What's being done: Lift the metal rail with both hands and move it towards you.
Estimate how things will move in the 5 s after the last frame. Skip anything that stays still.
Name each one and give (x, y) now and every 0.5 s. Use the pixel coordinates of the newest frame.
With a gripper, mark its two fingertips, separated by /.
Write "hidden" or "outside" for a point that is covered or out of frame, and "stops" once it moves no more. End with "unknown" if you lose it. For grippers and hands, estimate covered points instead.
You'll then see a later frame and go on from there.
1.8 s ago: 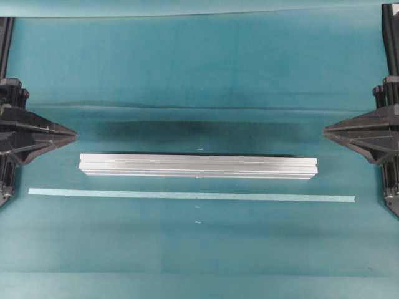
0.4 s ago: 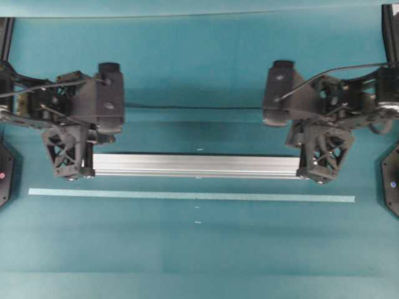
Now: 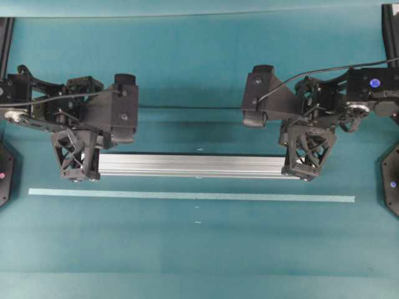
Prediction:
silver metal rail: (198, 166) (198, 166) (198, 166) (198, 166) (198, 166) (198, 166) (198, 168) (199, 166) (200, 154) (203, 133) (206, 113)
robot's left gripper: (127, 144)/(127, 148) (132, 126)/(129, 171) (135, 132)/(133, 175) (139, 142)/(136, 182) (143, 147)/(142, 185) (144, 149)/(144, 186) (143, 170)/(142, 182) (142, 170)/(142, 182) (135, 148)/(135, 163) (123, 123)/(122, 141) (124, 111)/(122, 131)
robot's right gripper: (277, 150)/(277, 149) (273, 167)/(278, 135) (271, 178)/(273, 138) (271, 186)/(271, 147) (268, 191)/(269, 155) (264, 192)/(265, 156) (265, 185)/(265, 171) (266, 184)/(266, 170) (278, 169)/(278, 153) (299, 151)/(300, 132) (309, 137)/(310, 115)

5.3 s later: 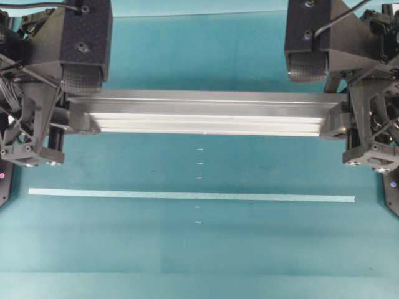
silver metal rail: (205, 113) (206, 116) (204, 153) (201, 168) (198, 177) (198, 181) stops
robot's left gripper: (124, 111)/(122, 131) (124, 113)/(123, 133) (128, 148)/(127, 163) (134, 164)/(134, 177) (135, 175)/(135, 188) (139, 179)/(139, 192) (141, 180)/(140, 192) (140, 177)/(139, 190) (141, 177)/(141, 190) (144, 178)/(144, 190) (144, 178)/(144, 190)
robot's right gripper: (308, 138)/(309, 115) (309, 140)/(310, 118) (284, 170)/(286, 153) (271, 183)/(273, 168) (265, 192)/(266, 177) (268, 195)/(269, 181) (268, 197)/(269, 182) (265, 197)/(266, 183) stops

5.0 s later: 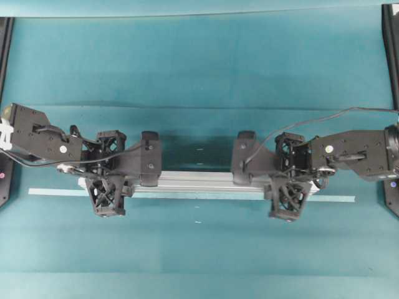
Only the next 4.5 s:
robot's left gripper: (144, 178)/(144, 190) (143, 162)/(143, 200) (143, 162)/(142, 201) (139, 158)/(138, 199) (135, 144)/(133, 189) (133, 137)/(131, 185) (124, 129)/(121, 179) (114, 118)/(109, 171) (100, 109)/(94, 165) unknown
robot's right gripper: (264, 197)/(266, 181) (260, 207)/(265, 171) (257, 209)/(264, 174) (247, 204)/(255, 168) (252, 181)/(260, 140) (263, 172)/(270, 130) (279, 168)/(284, 124) (301, 159)/(303, 113) (315, 154)/(315, 105) unknown

